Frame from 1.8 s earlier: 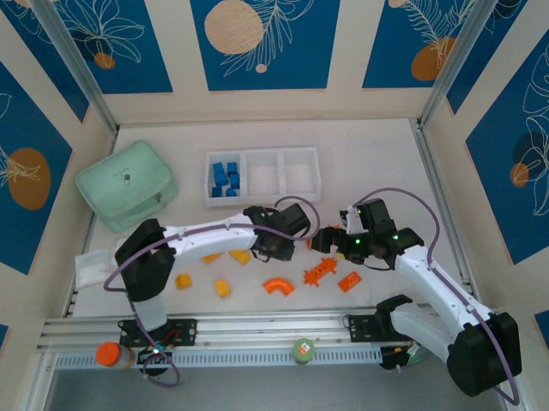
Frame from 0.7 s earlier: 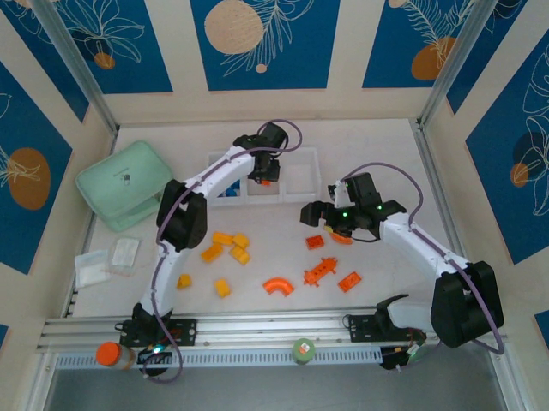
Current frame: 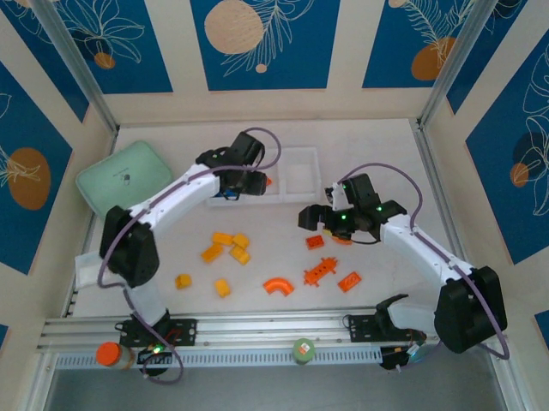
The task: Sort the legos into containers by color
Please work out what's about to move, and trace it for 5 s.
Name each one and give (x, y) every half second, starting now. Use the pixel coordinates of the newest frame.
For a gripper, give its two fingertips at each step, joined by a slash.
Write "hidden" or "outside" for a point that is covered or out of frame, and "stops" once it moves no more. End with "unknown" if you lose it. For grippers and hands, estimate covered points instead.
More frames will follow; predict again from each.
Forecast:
orange curved lego: (278, 285) (278, 285) (278, 285) (278, 285) (277, 279) (275, 263) (273, 251) hidden hidden hidden hidden
robot's left gripper: (247, 186)/(260, 187) (242, 238)/(256, 243) (254, 266)/(266, 274) (262, 278)/(270, 285) (265, 281)/(268, 284) (264, 278)/(265, 278) (257, 239)/(257, 239) (255, 184)/(255, 184) (252, 173)/(255, 172) (249, 177)/(256, 176) (283, 214)/(296, 218)
robot's right gripper: (300, 224)/(323, 230) (296, 245)/(321, 249) (297, 261)/(322, 265) (297, 259)/(322, 263) (297, 259)/(322, 263) (298, 257)/(323, 262) (301, 236)/(324, 243) (303, 221)/(326, 230) (305, 219)/(327, 228) (307, 217)/(329, 225) (318, 229)/(341, 239)

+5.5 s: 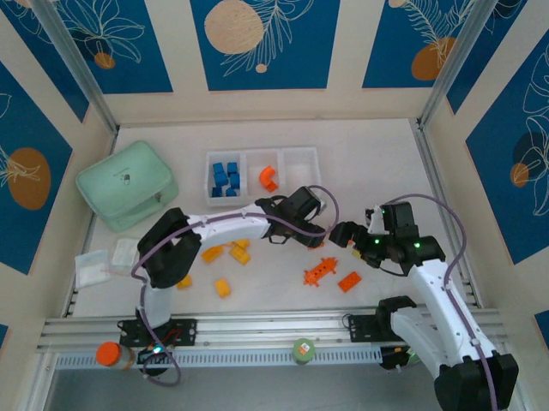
short orange brick: (315, 242) hidden hidden hidden hidden hidden hidden (250, 183) stops
robot's left gripper: (303, 227)/(318, 237) (304, 235)/(320, 248) (305, 236)/(317, 246) (306, 236)/(313, 242) (286, 215)/(294, 218) (260, 179)/(268, 179) (254, 174)/(263, 174) (250, 171)/(264, 171) (262, 193)/(280, 195) (284, 245)/(303, 254) (303, 260)/(320, 272)
robot's right gripper: (331, 238)/(354, 252) (334, 237)/(356, 253) (335, 238)/(356, 254) (335, 235)/(355, 251) (327, 228)/(345, 243) (310, 215)/(329, 227) (308, 212)/(328, 224) (311, 206)/(330, 219) (319, 209)/(339, 222) (331, 228)/(353, 244) (338, 243)/(362, 262)

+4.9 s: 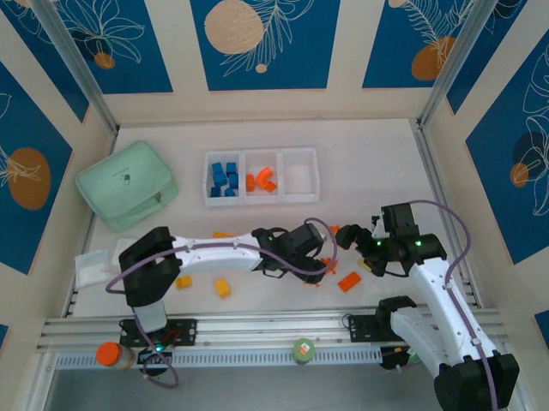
orange lego chassis: (320, 271) (320, 271) (319, 270) (318, 267) (293, 226) (268, 184) (260, 177) stops
robot's left gripper: (300, 260)/(319, 271) (308, 264)/(323, 276) (311, 264)/(322, 274) (313, 264)/(319, 271) (293, 238)/(301, 243) (258, 182)/(267, 183) (258, 171)/(266, 171) (255, 170)/(268, 171) (279, 187)/(293, 186) (304, 217)/(319, 215) (318, 229)/(332, 228)
robot's right gripper: (337, 243)/(360, 261) (342, 245)/(365, 265) (343, 244)/(366, 264) (343, 243)/(365, 263) (335, 235)/(357, 253) (318, 221)/(341, 236) (316, 217)/(338, 232) (322, 213)/(343, 229) (334, 208)/(354, 226) (351, 204)/(370, 224) (355, 206)/(372, 226)

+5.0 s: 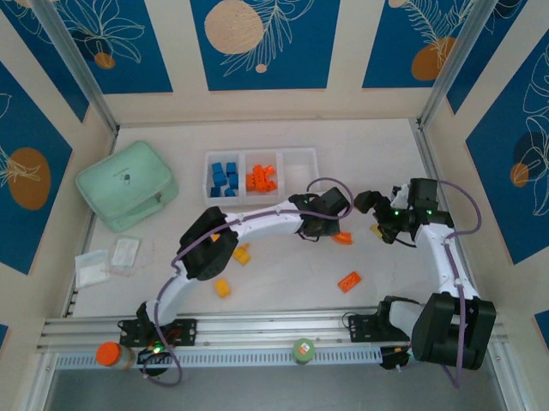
orange curved lego: (340, 235) (338, 236) (336, 236) (321, 236) (290, 210) (259, 183) (261, 186) stops
robot's left gripper: (318, 229)/(332, 228) (321, 231)/(331, 231) (326, 230)/(327, 230) (312, 228)/(312, 228) (269, 197)/(270, 197) (249, 174)/(249, 174) (249, 168)/(254, 168) (253, 175)/(264, 175) (287, 226)/(299, 230) (321, 269)/(334, 279) (335, 276)/(350, 291)
robot's right gripper: (355, 206)/(372, 227) (356, 206)/(373, 227) (356, 206)/(373, 227) (350, 211)/(369, 231) (321, 220)/(344, 232) (313, 222)/(336, 234) (313, 221)/(336, 233) (315, 222)/(339, 234) (336, 227)/(362, 241) (360, 221)/(384, 241) (363, 215)/(383, 237)

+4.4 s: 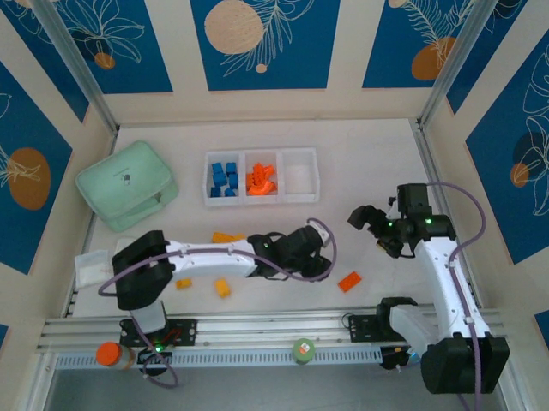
orange rectangular lego plate: (349, 282) (349, 282) (349, 281) (350, 280) (338, 275) hidden hidden hidden hidden (267, 170) (267, 170)
robot's left gripper: (315, 258)/(327, 266) (333, 276)/(347, 290) (335, 276)/(349, 290) (336, 277)/(343, 284) (328, 272)/(334, 279) (294, 235)/(300, 239) (256, 198)/(263, 199) (258, 175)/(265, 175) (254, 170)/(269, 171) (234, 167)/(252, 167) (202, 218)/(227, 216)
robot's right gripper: (354, 224)/(378, 243) (363, 216)/(384, 238) (362, 214)/(382, 235) (362, 214)/(382, 236) (354, 214)/(374, 234) (330, 213)/(354, 228) (296, 216)/(322, 225) (274, 213)/(300, 216) (271, 211)/(297, 211) (277, 209)/(304, 206) (263, 244)/(290, 232)

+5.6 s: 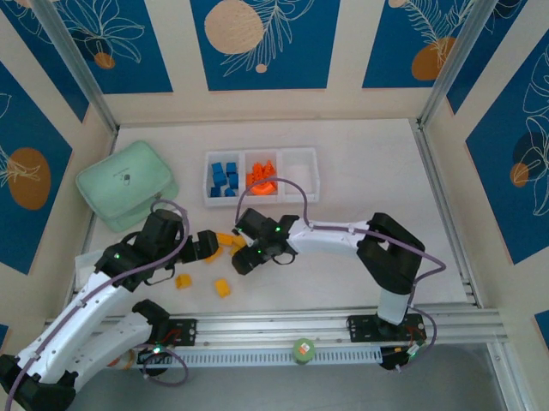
yellow rectangular brick: (239, 255) hidden hidden hidden hidden hidden (296, 181) (296, 181) (296, 181) (296, 181) hidden
robot's left gripper: (183, 248)/(212, 241) (179, 250)/(209, 242) (177, 250)/(208, 242) (177, 240)/(208, 232) (187, 223)/(218, 218) (195, 213)/(226, 208) (188, 215)/(218, 210) (173, 236)/(204, 231) (172, 244)/(202, 237) (174, 243)/(204, 236) (181, 239)/(210, 234)
robot's right gripper: (242, 264)/(261, 250) (239, 261)/(252, 250) (237, 260)/(244, 254) (247, 232)/(254, 227) (281, 181)/(289, 180) (294, 170)/(308, 169) (269, 189)/(289, 184) (245, 241)/(266, 229) (235, 243)/(252, 231) (239, 241)/(248, 235) (247, 219)/(255, 214)

